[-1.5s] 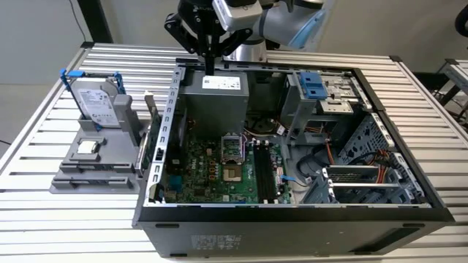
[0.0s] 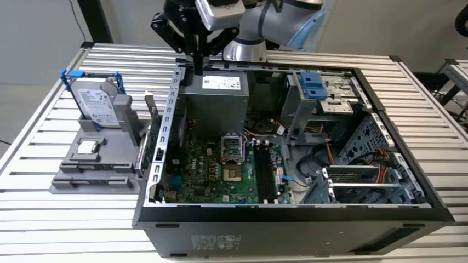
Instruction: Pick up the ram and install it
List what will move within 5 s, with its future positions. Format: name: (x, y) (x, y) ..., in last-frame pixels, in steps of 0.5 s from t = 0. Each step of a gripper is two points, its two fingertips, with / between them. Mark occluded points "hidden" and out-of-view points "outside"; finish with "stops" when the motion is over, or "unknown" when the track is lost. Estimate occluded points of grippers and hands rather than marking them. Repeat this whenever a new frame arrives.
gripper: (200, 72)/(200, 72) (196, 72)/(196, 72) (193, 72)/(193, 72) (189, 72)/(189, 72) (184, 72)/(184, 72) (180, 71)/(180, 71) (176, 71)/(176, 71) (172, 71)/(172, 71) (168, 71)/(168, 71) (163, 71)/(163, 71) (159, 71)/(159, 71)

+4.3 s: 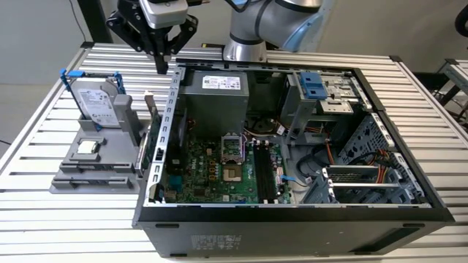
gripper: (164, 71)/(164, 71) (160, 71)/(160, 71) (157, 71)/(157, 71) (154, 71)/(154, 71) (147, 70)/(147, 70) (140, 70)/(140, 70) (131, 70)/(131, 70) (122, 69)/(122, 69) (112, 69)/(112, 69) (103, 69)/(103, 69) (93, 68)/(93, 68)

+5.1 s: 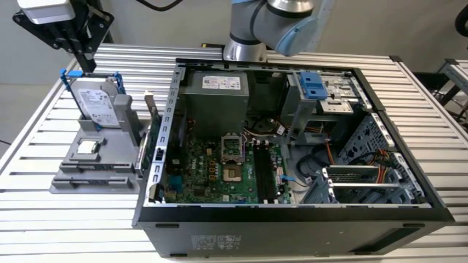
gripper: (91, 68)/(91, 68) (82, 68)/(82, 68) (77, 68)/(77, 68) (75, 68)/(75, 68) (74, 68)/(74, 68) (72, 72)/(72, 72) (68, 77)/(68, 77) (63, 81)/(63, 81) (58, 85)/(58, 85) (55, 89)/(55, 89) (53, 93)/(53, 93)

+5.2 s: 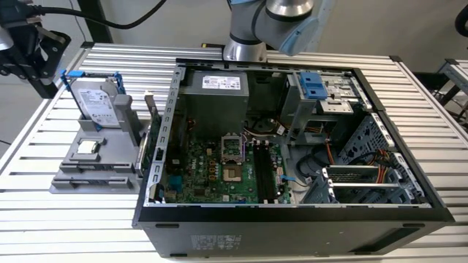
gripper: (51, 94)/(51, 94) (47, 97)/(47, 97) (44, 101)/(44, 101) stops

